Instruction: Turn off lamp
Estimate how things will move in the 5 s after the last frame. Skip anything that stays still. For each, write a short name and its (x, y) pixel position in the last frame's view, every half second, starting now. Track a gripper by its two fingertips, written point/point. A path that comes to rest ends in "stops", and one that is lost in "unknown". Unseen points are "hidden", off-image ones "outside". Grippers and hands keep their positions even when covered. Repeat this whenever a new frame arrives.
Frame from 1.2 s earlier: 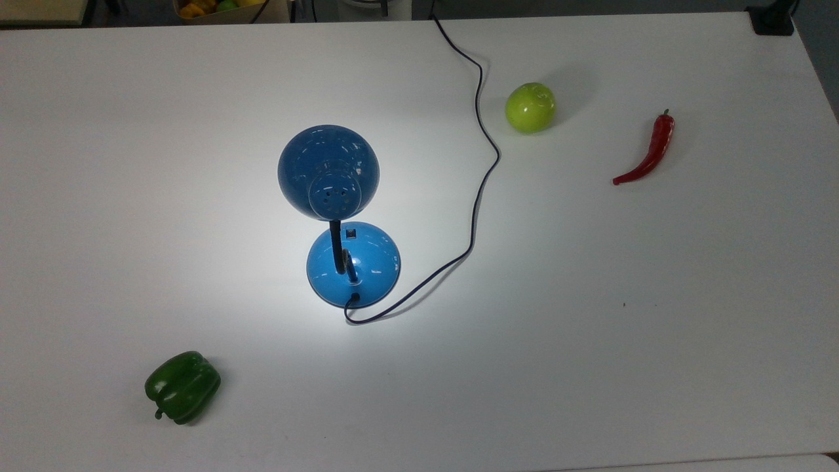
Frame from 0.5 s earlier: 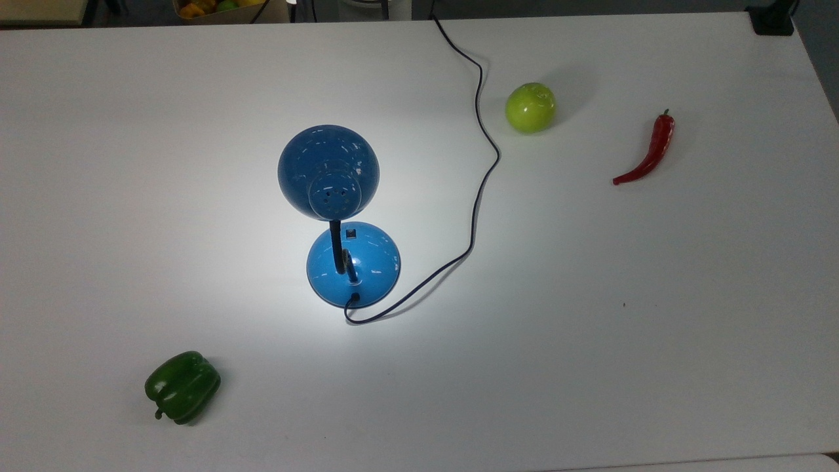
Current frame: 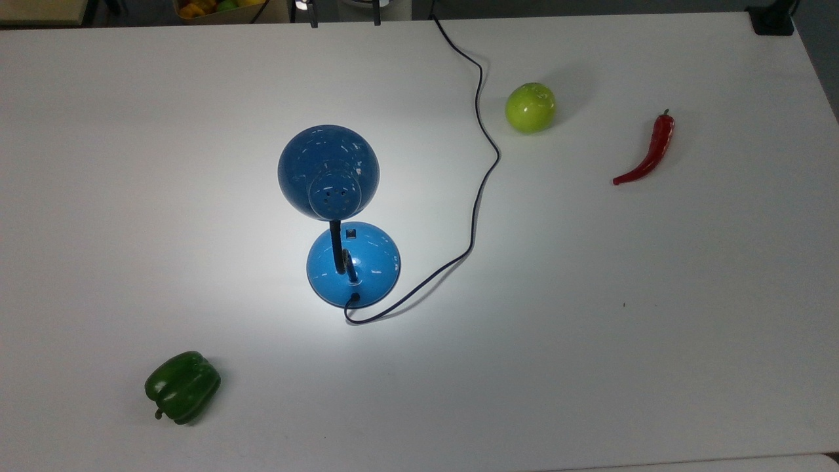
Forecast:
black robot gripper: (315, 26)/(378, 24) (338, 30)/(359, 29) (346, 32)/(353, 32) (349, 34)/(357, 34) (353, 42)/(361, 40) (356, 75)/(363, 74) (355, 122)/(361, 122) (350, 160)/(357, 160) (348, 187)/(354, 187) (346, 205)/(353, 205) (346, 220)/(353, 220)

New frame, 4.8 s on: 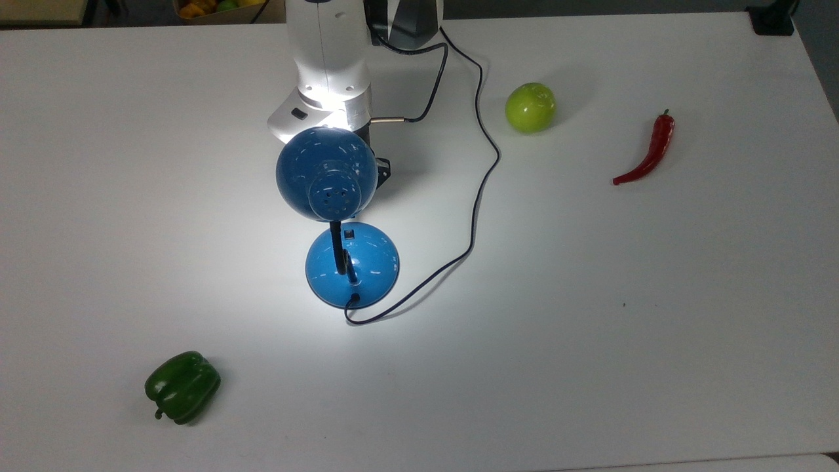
black robot gripper: (346, 219)/(353, 219) (346, 223)/(353, 223) (345, 231)/(352, 231) (345, 234)/(351, 234) (344, 233)/(351, 233) (344, 229)/(350, 229) (336, 200)/(348, 199) (323, 142)/(358, 140) (306, 81)/(376, 78) (295, 35)/(390, 31) (290, 20)/(404, 19)

